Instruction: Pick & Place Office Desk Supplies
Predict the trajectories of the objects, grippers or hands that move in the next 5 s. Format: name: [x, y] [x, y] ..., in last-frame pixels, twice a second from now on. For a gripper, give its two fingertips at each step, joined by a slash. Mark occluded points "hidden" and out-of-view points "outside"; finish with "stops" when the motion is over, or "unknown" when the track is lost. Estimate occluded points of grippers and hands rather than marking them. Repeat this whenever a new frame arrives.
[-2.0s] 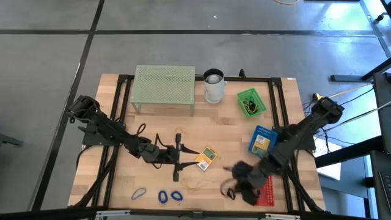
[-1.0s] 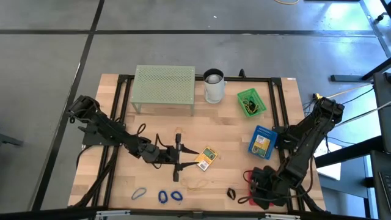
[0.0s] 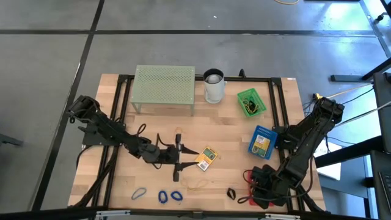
black hair tie: hidden hidden hidden hidden hidden hidden [189, 169] [195, 166] [202, 163] [205, 166] [205, 162]
robot's left gripper: [199, 154]/[199, 162] [181, 163]/[182, 169] [173, 166]/[174, 175] [175, 167]/[176, 176] [177, 169]/[179, 177] [182, 166]/[184, 173] [184, 169]/[184, 169] [196, 168]/[196, 168] [199, 170]/[199, 170] [203, 169]/[203, 170] [205, 164]/[205, 165]
robot's right gripper: [252, 194]/[254, 188] [244, 187]/[247, 180] [241, 183]/[242, 175] [239, 182]/[241, 174] [238, 180]/[240, 172] [237, 180]/[239, 172] [237, 180]/[239, 172] [229, 169]/[231, 161] [215, 170]/[216, 160] [208, 175]/[206, 164] [204, 165]/[203, 154]

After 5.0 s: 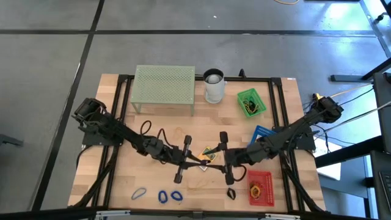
black hair tie: [205, 162] [206, 160] [206, 160] [206, 160] [212, 150] hidden hidden hidden hidden hidden hidden
robot's left gripper: [205, 164]/[205, 165] [206, 161]/[206, 161] [206, 161]/[206, 161] [206, 161]/[206, 162] [205, 152]/[205, 160] [204, 145]/[205, 153] stops
robot's right gripper: [204, 165]/[203, 154] [203, 160]/[203, 158] [203, 162]/[203, 156] [203, 161]/[203, 160] [212, 150]/[212, 149] [237, 123]/[237, 123] [253, 110]/[253, 110] [246, 104]/[247, 104] [249, 103]/[250, 103] [249, 104]/[251, 103] [247, 104]/[254, 101]

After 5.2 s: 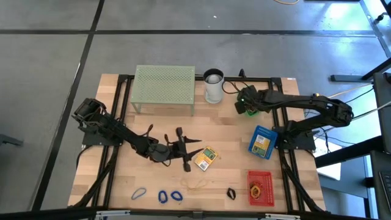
tan rubber band: [179, 133] hidden hidden hidden hidden hidden hidden hidden hidden [199, 136] [205, 153]
robot's left gripper: [202, 141]/[203, 148] [197, 140]/[198, 146] [180, 126]/[183, 131] [175, 123]/[180, 126] [176, 124]/[179, 127] [177, 124]/[181, 128] [170, 125]/[174, 129] [171, 126]/[174, 129] [176, 129]/[176, 129] [197, 139]/[197, 139] [203, 156]/[203, 156]
robot's right gripper: [245, 102]/[253, 98] [241, 100]/[248, 96] [233, 114]/[238, 110] [229, 122]/[234, 117] [229, 122]/[233, 118] [228, 122]/[233, 118] [228, 122]/[233, 118] [227, 122]/[232, 118] [227, 122]/[232, 118] [225, 123]/[230, 118] [219, 132]/[222, 127]

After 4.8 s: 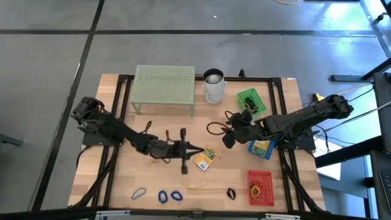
tan rubber band: [205, 151] [205, 157] [205, 157] [205, 157] [205, 156] [205, 157] [205, 158] [205, 157] [204, 154] [224, 117] hidden
robot's right gripper: [222, 128]/[226, 123] [211, 147]/[212, 140] [203, 164]/[203, 156] [203, 164]/[203, 156] [203, 165]/[203, 155] [205, 169]/[203, 158] [203, 163]/[202, 154] [203, 159]/[203, 158] [202, 155]/[202, 155] [215, 131]/[215, 131] [240, 104]/[240, 104]

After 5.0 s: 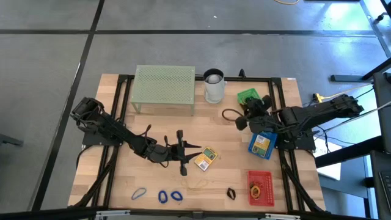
robot's left gripper: [202, 147]/[202, 152] [202, 148]/[202, 152] [202, 148]/[202, 152] [202, 148]/[202, 152] [202, 148]/[202, 152] [202, 159]/[201, 164] [194, 163]/[193, 169] [193, 167]/[192, 172] [196, 162]/[195, 167] stops
robot's right gripper: [240, 104]/[240, 104] [254, 93]/[254, 93] [259, 92]/[259, 92] [258, 99]/[261, 99] [253, 103]/[261, 101] [244, 117]/[251, 113] [229, 137]/[232, 132] [225, 139]/[228, 135] [224, 141]/[227, 136] [223, 144]/[226, 140] [216, 150]/[221, 144]

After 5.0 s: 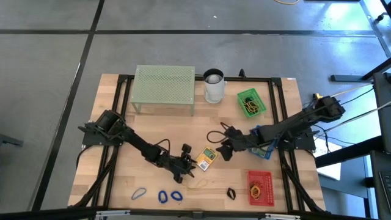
small yellow box: [206, 158] [208, 159] [208, 159] [207, 160] [207, 161] [207, 161] [206, 164] [207, 162] [208, 161] [207, 161] [209, 145]
robot's left gripper: [197, 162]/[196, 167] [199, 160]/[198, 164] [200, 161]/[199, 165] [200, 160]/[199, 164] [200, 160]/[199, 164] [200, 160]/[199, 164] [199, 161]/[198, 165] [199, 156]/[199, 160] [199, 156]/[199, 159] [198, 158]/[198, 162] [198, 152]/[198, 156]
robot's right gripper: [216, 150]/[221, 144] [212, 152]/[218, 147] [210, 158]/[214, 151] [209, 160]/[214, 154] [208, 162]/[213, 156] [209, 161]/[212, 157] [211, 162]/[213, 160] [206, 164]/[208, 162] [206, 163]/[208, 162] [207, 163]/[208, 162] [207, 149]/[208, 148]

